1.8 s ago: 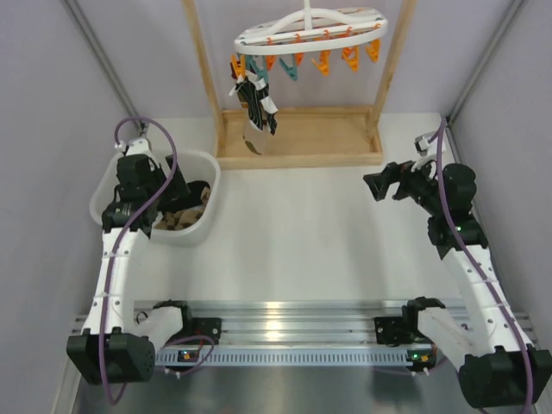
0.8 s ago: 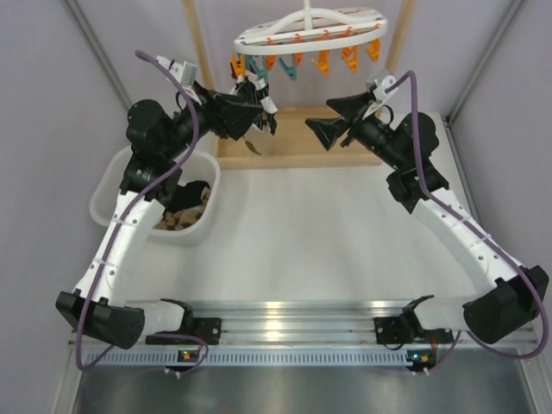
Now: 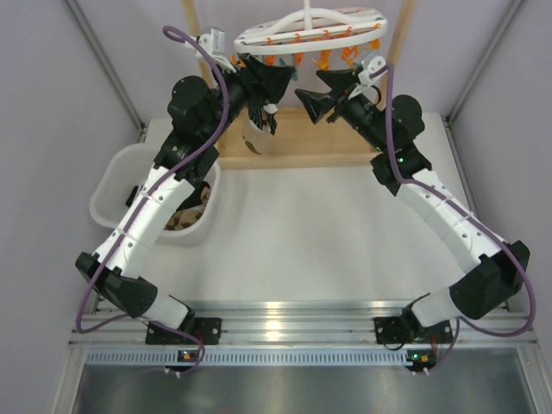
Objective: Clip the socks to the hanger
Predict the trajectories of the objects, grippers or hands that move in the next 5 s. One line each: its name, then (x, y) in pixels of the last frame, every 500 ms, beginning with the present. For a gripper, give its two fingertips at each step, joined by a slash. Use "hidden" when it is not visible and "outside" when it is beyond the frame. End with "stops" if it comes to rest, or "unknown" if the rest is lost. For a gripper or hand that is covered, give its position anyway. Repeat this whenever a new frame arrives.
white oval clip hanger: (310, 36) (310, 36) (310, 36) (310, 36) (310, 35) (310, 34) (314, 35) (318, 36) (321, 35) (324, 34) (327, 33)
teal clip: (290, 69) (290, 69) (289, 69) (286, 68) hidden hidden hidden (300, 71) (301, 70) stops
orange clip: (322, 62) (320, 60) (321, 60) (323, 59) (330, 59) (332, 59) hidden hidden hidden hidden (336, 54)
robot's left gripper: (271, 69)/(292, 67) (231, 63)/(254, 56) (198, 69)/(221, 57) (190, 82)/(212, 69) (182, 90)/(204, 75) (198, 89)/(224, 85) (229, 65)/(247, 82) (223, 39)/(238, 60) (252, 51)/(263, 74) (255, 49)/(259, 57) (262, 51)/(266, 59)
robot's right gripper: (296, 89)/(315, 72) (279, 84)/(300, 66) (279, 85)/(307, 72) (275, 72)/(309, 58) (264, 59)/(298, 44) (277, 65)/(303, 55) (313, 50)/(337, 43) (329, 45)/(353, 38) (331, 44)/(355, 37) (324, 45)/(356, 34) (328, 73)/(359, 47)

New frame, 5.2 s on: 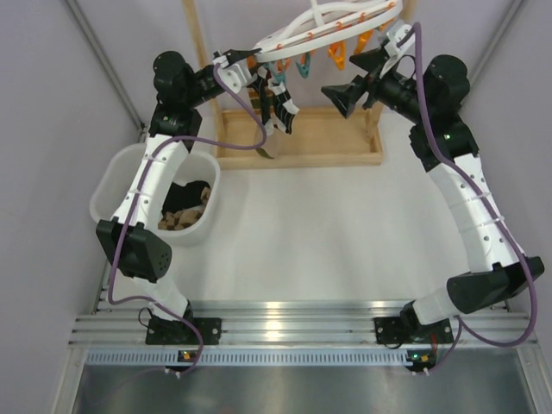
robot's left gripper: (262, 51)/(266, 60) (263, 52)/(266, 60) (263, 52)/(267, 61) (264, 52)/(268, 61) (265, 52)/(269, 61) (265, 52)/(269, 61) (264, 52)/(268, 60) (263, 49)/(268, 58) (256, 55)/(265, 64) (238, 57)/(257, 69) (287, 86)/(298, 98)
robot's right gripper: (323, 86)/(350, 58) (314, 115)/(337, 85) (301, 96)/(326, 67) (293, 71)/(324, 44) (295, 59)/(330, 35) (297, 52)/(318, 39) (302, 49)/(314, 44) (305, 49)/(314, 46) (301, 43)/(306, 42) (299, 52)/(303, 52) (299, 54)/(302, 54)

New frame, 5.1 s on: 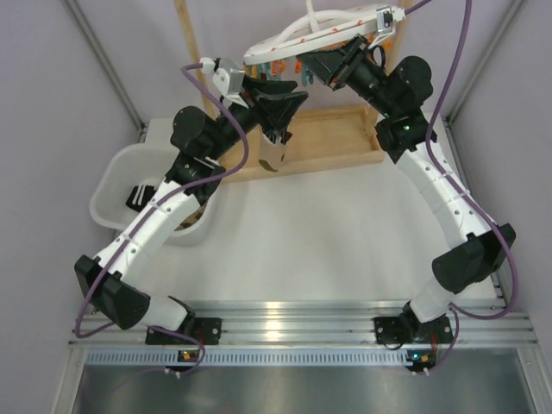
white oval clip hanger: (322, 37) (323, 37) (324, 37) (310, 40) (314, 41) (320, 40) (324, 39) (325, 37) stops
teal clip: (306, 75) (306, 74) (306, 72) hidden hidden hidden hidden (301, 77) (307, 83) (309, 86) (309, 89)
orange clip: hidden hidden hidden (333, 43) (335, 46) (340, 43) (340, 38) stops
robot's left gripper: (295, 82)/(305, 91) (295, 72)/(308, 79) (304, 69)/(312, 73) (310, 75)/(313, 77) (308, 83)/(311, 86) (304, 80)/(308, 84) (295, 78)/(304, 87) (254, 93)/(271, 108) (191, 133)/(206, 141) (162, 167)/(178, 172) (142, 190)/(153, 191)
robot's right gripper: (299, 54)/(302, 54) (299, 54)/(302, 54) (299, 54)/(302, 54) (297, 66)/(308, 67) (299, 78)/(311, 78) (298, 74)/(304, 73) (301, 64)/(303, 63) (302, 63)/(304, 63) (305, 70)/(307, 70) (306, 73)/(308, 73) (307, 77)/(309, 76)

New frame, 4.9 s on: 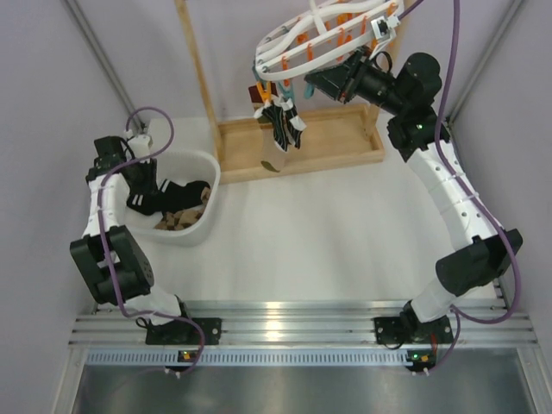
black sock with white stripes: (164, 198) (164, 198) (165, 198) (165, 188) (164, 175) (184, 130) (257, 162) (320, 160) (315, 135) (306, 133) (303, 123)
robot's left gripper: (144, 190)/(157, 191) (137, 198)/(149, 200) (141, 199)/(151, 201) (148, 198)/(148, 198) (139, 157)/(139, 157) (148, 96)/(148, 96) (243, 133)/(243, 133) (311, 129)/(311, 129) (310, 110)/(310, 110) (298, 103)/(298, 103) (299, 104)/(299, 104)

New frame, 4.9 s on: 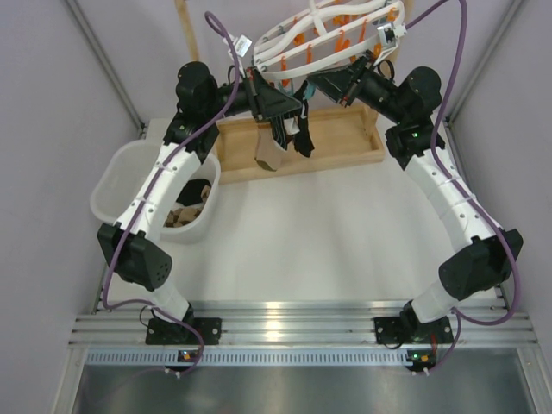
black sock with white stripes: (303, 122) (302, 130) (307, 128) (308, 135) (305, 135) (308, 136) (301, 136) (288, 132) (277, 127) (273, 122) (271, 119)
white oval clip hanger: (329, 38) (329, 38) (329, 38) (328, 39) (327, 40) (326, 40) (323, 42) (317, 42) (311, 42) (308, 43) (305, 43)
teal clip: (309, 90) (309, 89) (309, 89) (308, 91) (308, 91) hidden (300, 90) (290, 87) (279, 83) (272, 81) (268, 80)
orange clip: (342, 44) (342, 43) (342, 43) (340, 46) (341, 47) (340, 48) (339, 52) (332, 61) (324, 69) (319, 74) (322, 88)
robot's left gripper: (300, 102)/(300, 102) (304, 107)/(304, 107) (310, 105)/(310, 105) (316, 109)/(316, 109) (315, 107)/(315, 107) (315, 106)/(315, 106) (305, 106)/(305, 106) (289, 102)/(289, 102) (274, 100)/(274, 100) (263, 95)/(263, 95) (263, 96)/(263, 96)
robot's right gripper: (308, 76)/(310, 75) (308, 76)/(310, 75) (312, 73)/(315, 73) (311, 78)/(314, 77) (309, 77)/(312, 77) (303, 79)/(314, 78) (305, 93)/(321, 87) (324, 124)/(335, 116) (324, 117)/(339, 107) (348, 106)/(365, 95) (365, 78)/(383, 71)

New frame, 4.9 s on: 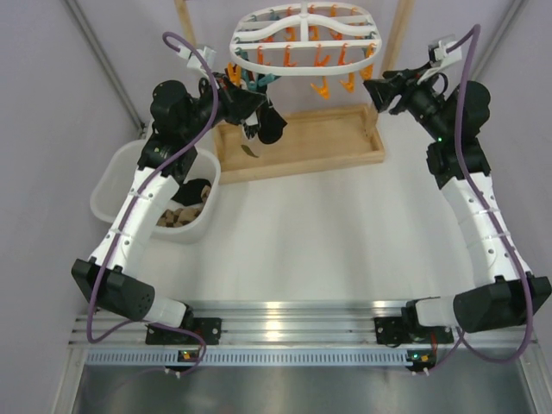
black sock with white stripes: (271, 119) (271, 120) (267, 123) (271, 126) (280, 143) (278, 138) (276, 130) (276, 133) (277, 132) (286, 138) (284, 138)
teal clip: (267, 80) (269, 79) (262, 84) (272, 91) (272, 93) (269, 91) (267, 89) (269, 89) (271, 92) stops
orange clip: (322, 88) (324, 86) (310, 90) (304, 91) (301, 91) (298, 92) stops
robot's left gripper: (263, 96)/(263, 96) (263, 96)/(263, 96) (260, 97)/(260, 97) (254, 102)/(264, 102) (265, 110)/(275, 116) (301, 110)/(313, 116) (300, 98)/(313, 104) (307, 100)/(310, 101) (304, 102)/(307, 104) (301, 104)/(304, 106) (299, 104)/(302, 106)
robot's right gripper: (366, 80)/(383, 73) (362, 59)/(367, 56) (370, 61)/(371, 60) (363, 65)/(364, 64) (361, 66)/(362, 66) (357, 68)/(358, 67) (356, 68)/(357, 67) (355, 67)/(357, 66) (351, 73)/(357, 69) (349, 86)/(362, 79) (336, 103)/(341, 100)

